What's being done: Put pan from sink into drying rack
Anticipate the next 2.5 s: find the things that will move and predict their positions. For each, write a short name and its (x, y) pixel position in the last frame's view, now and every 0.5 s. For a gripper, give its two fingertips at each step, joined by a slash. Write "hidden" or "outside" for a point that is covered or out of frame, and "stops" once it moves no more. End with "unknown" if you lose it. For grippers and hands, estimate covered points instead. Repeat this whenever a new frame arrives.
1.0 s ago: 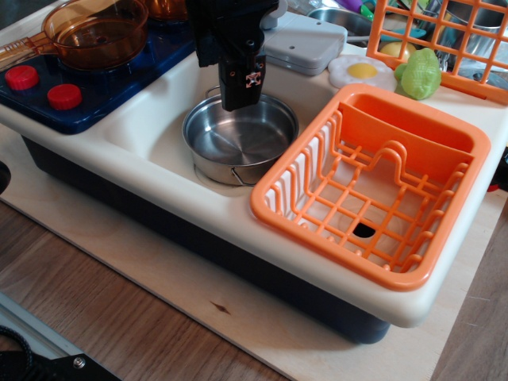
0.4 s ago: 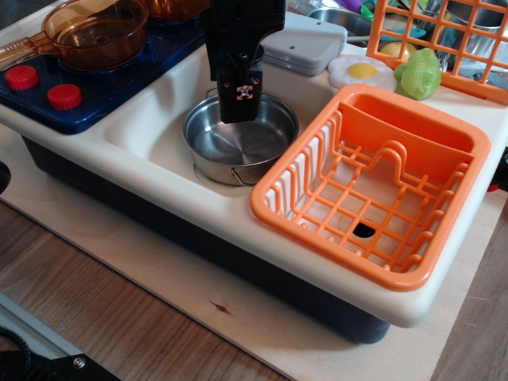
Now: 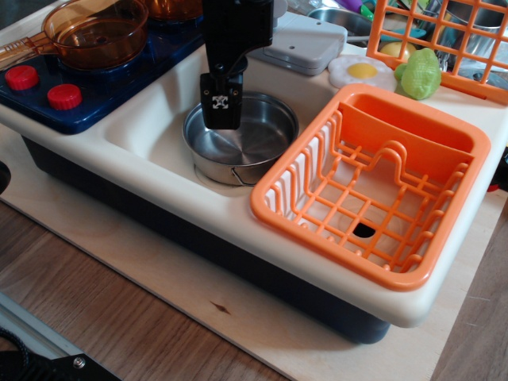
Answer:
steel pan with two wire handles: (240, 138) (240, 138) (237, 139) (239, 127) (235, 99) (216, 57)
black robot gripper: (222, 129)/(228, 86) (200, 167)/(211, 123) (194, 187)/(205, 145) (208, 174)/(211, 163) (228, 144)/(230, 135) (222, 103)/(224, 94)

